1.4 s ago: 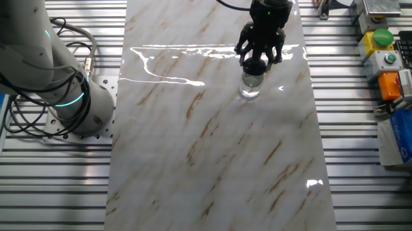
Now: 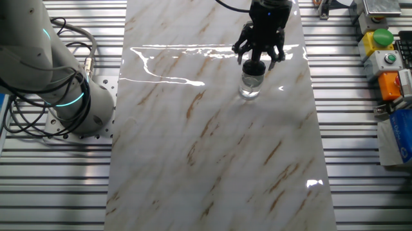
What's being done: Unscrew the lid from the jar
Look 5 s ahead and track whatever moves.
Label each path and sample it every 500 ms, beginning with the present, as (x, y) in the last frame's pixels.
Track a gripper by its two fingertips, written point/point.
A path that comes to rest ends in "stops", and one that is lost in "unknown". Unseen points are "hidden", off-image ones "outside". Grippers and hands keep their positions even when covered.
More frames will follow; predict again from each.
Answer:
gripper: (242, 62)/(269, 68) (241, 57)/(269, 63) (244, 56)/(273, 62) (252, 58)/(271, 61) (260, 61)/(265, 62) (262, 61)/(262, 61) (263, 61)/(263, 61) (264, 64)/(264, 64) (281, 86)/(281, 86) (289, 99)/(289, 99) (286, 98)/(286, 98)

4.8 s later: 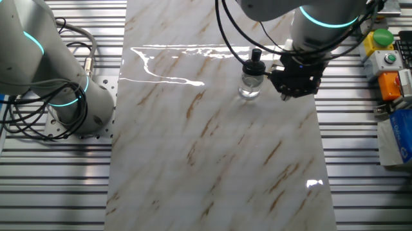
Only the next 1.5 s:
gripper: (286, 98)/(286, 98) (286, 98)/(286, 98) (287, 102)/(287, 102) (309, 128)/(309, 128)

